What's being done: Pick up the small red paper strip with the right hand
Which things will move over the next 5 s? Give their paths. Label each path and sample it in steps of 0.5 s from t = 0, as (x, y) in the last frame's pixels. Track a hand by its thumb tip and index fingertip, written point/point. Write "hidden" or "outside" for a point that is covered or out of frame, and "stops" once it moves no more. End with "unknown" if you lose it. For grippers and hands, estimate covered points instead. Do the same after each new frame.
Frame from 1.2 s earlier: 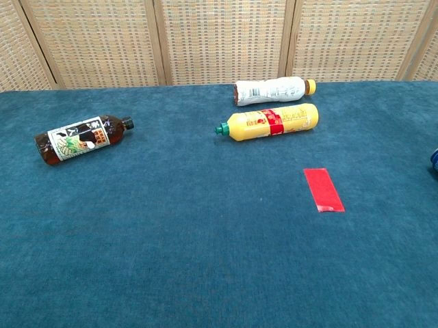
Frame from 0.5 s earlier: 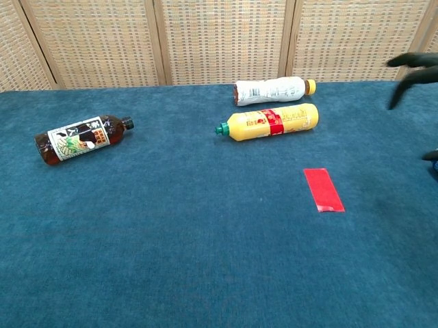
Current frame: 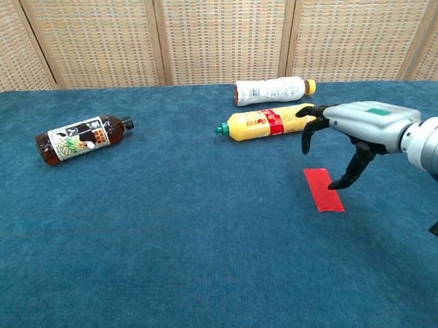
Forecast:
small red paper strip: (324, 190) (324, 190) (324, 190) (324, 188) (324, 187) (324, 189) (323, 189) (323, 187) (322, 181) (322, 161) (322, 105)
right robot hand: (329, 187)/(305, 153) (326, 203)/(302, 170) (322, 213)/(299, 181) (326, 209)/(305, 178) (334, 197)/(316, 169) (332, 203)/(320, 179) (332, 208)/(324, 189) (335, 202)/(329, 191) (335, 186)/(330, 180) (333, 153)/(329, 149) (336, 87)/(332, 82)

